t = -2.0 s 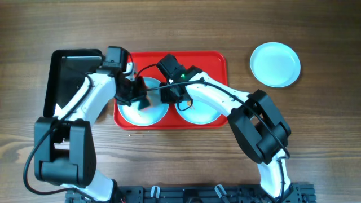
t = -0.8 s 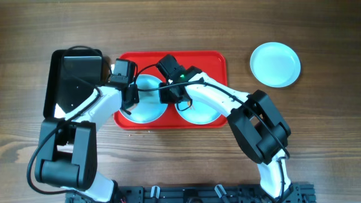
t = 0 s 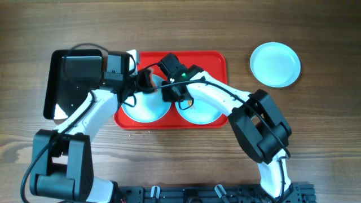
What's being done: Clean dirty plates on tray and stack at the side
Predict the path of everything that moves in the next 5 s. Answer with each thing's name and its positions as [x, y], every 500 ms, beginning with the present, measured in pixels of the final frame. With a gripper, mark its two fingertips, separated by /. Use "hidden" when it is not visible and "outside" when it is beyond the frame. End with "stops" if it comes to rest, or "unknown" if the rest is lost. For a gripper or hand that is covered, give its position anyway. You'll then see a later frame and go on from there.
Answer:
sponge: [148, 80] [159, 102] [138, 102] [133, 98] [134, 101] [134, 106] [135, 109] [138, 108] [139, 104] [133, 92] [134, 91]
robot's left gripper: [149, 80]/[149, 80] [160, 94]/[160, 94] [134, 93]/[134, 93] [125, 92]/[126, 92] [158, 93]/[159, 93] [148, 101]/[148, 101] [138, 89]/[138, 89] [156, 95]/[156, 95] [130, 98]/[130, 98] [123, 79]/[123, 79] [135, 84]/[135, 84]

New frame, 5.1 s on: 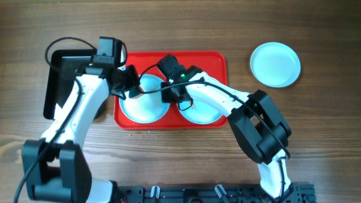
sponge: [134, 92] [107, 91] [79, 90] [69, 89] [69, 87] [70, 85] stops
light blue plate with sauce stain: [201, 100] [201, 100] [201, 100] [201, 100] [202, 100] [202, 100] [202, 100] [202, 96] [202, 96] [202, 96] [196, 95]
robot's left gripper: [133, 82]/[133, 82] [107, 76]/[107, 76] [66, 76]/[66, 76] [64, 80]/[69, 78] [56, 69]/[69, 62] stops
robot's right gripper: [170, 98]/[170, 98] [170, 98]/[170, 98] [170, 97]/[170, 97] [170, 97]/[170, 97] [159, 97]/[173, 95] [212, 65]/[224, 66] [220, 88]/[228, 87] [216, 95]/[223, 94] [208, 92]/[211, 92] [220, 83]/[228, 82] [218, 91]/[222, 90]

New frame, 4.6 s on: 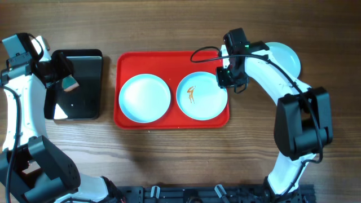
sponge: [70, 84] [70, 84] [70, 84] [70, 84] [72, 85] [78, 83] [95, 79] [138, 79] [173, 87] [170, 85] [168, 84]
light blue plate: [144, 98] [139, 100] [134, 102] [130, 103] stops
light blue plate with sauce stain: [202, 96] [194, 95] [187, 93] [181, 92] [181, 92] [181, 92] [181, 92] stops
robot's left gripper: [57, 72]/[71, 64] [57, 72]/[71, 64] [61, 75]/[75, 66] [57, 74]/[73, 64] [67, 76]/[75, 71] [68, 64]/[68, 64] [87, 78]/[87, 78] [148, 74]/[148, 74] [186, 84]/[186, 84] [181, 82]/[181, 82] [167, 78]/[167, 78]
robot's right gripper: [221, 85]/[227, 84] [217, 90]/[220, 90] [208, 88]/[208, 88] [204, 90]/[204, 90] [204, 91]/[205, 91] [204, 91]/[205, 91] [204, 90]/[204, 90] [204, 89]/[204, 89] [204, 91]/[204, 91] stops

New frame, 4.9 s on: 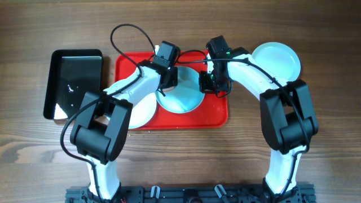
sponge: [168, 83] [167, 86] [165, 89] [160, 88] [152, 84] [149, 80] [156, 75] [165, 78] [179, 84] [189, 89] [186, 81]
light blue plate with sauce stain: [180, 90] [180, 90] [180, 90] [184, 86] [190, 79] [198, 78] [197, 82] [197, 83] [193, 82] [195, 80] [195, 76]
robot's left gripper: [166, 76]/[166, 76] [191, 91]/[191, 91] [173, 88]/[173, 88] [162, 77]/[162, 77] [154, 75]/[154, 75] [149, 75]/[149, 75] [159, 67]/[159, 67] [165, 74]/[165, 74] [182, 80]/[182, 80] [192, 83]/[192, 83] [184, 75]/[184, 75]
robot's right gripper: [204, 92]/[204, 92] [205, 93]/[205, 93] [205, 93]/[205, 93] [204, 93]/[204, 93] [207, 87]/[207, 87] [224, 76]/[225, 76] [221, 78]/[221, 78] [221, 78]/[221, 78] [216, 78]/[217, 78] [217, 79]/[218, 79] [214, 87]/[214, 87]

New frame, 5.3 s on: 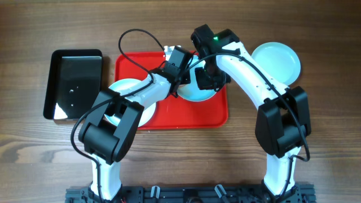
sponge: [183, 78] [183, 76] [181, 79] [179, 81] [178, 83] [186, 89] [194, 94] [198, 89] stops
light blue plate with sauce stain: [196, 76] [195, 75] [197, 84] [199, 93] [200, 101] [201, 101] [201, 101] [198, 99] [196, 99] stops
robot's left gripper: [181, 71]/[181, 71] [179, 63]/[179, 63] [190, 59]/[190, 59] [199, 71]/[199, 71] [180, 78]/[180, 78] [173, 83]/[174, 83] [198, 91]/[198, 91] [200, 87]/[200, 87] [202, 84]/[202, 84] stops
robot's right gripper: [209, 88]/[209, 88] [202, 94]/[202, 94] [204, 105]/[204, 105] [202, 108]/[202, 108] [195, 105]/[207, 106] [218, 88]/[231, 89] [222, 93]/[227, 93] [223, 98]/[224, 98] [215, 97]/[223, 99] [216, 99]/[223, 100] [218, 100]/[224, 101]

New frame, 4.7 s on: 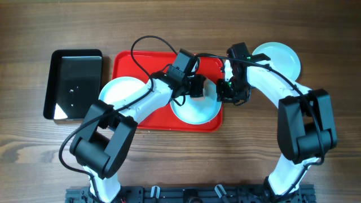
sponge: [198, 89] [197, 89] [196, 89] [195, 90] [194, 93] [193, 95] [191, 92] [183, 88] [172, 91] [169, 95] [171, 99]
light blue plate with sauce stain: [196, 100] [194, 100] [192, 100] [189, 100] [187, 99] [184, 98] [182, 96] [180, 97] [178, 98] stops
robot's left gripper: [202, 85]/[202, 85] [202, 85]/[202, 85] [202, 85]/[202, 85] [194, 86]/[195, 86] [193, 89]/[193, 89] [194, 93]/[194, 93] [197, 88]/[197, 88] [177, 79]/[177, 79] [165, 81]/[165, 81] [170, 88]/[170, 88] [170, 93]/[170, 93]
robot's right gripper: [218, 100]/[222, 101] [218, 99]/[223, 100] [214, 102]/[217, 102] [209, 102]/[210, 102] [207, 101]/[207, 101] [206, 99]/[206, 99] [207, 99]/[207, 99] [206, 100]/[206, 100] [203, 100]/[204, 100] [197, 98]/[215, 101] [199, 102]/[199, 102]

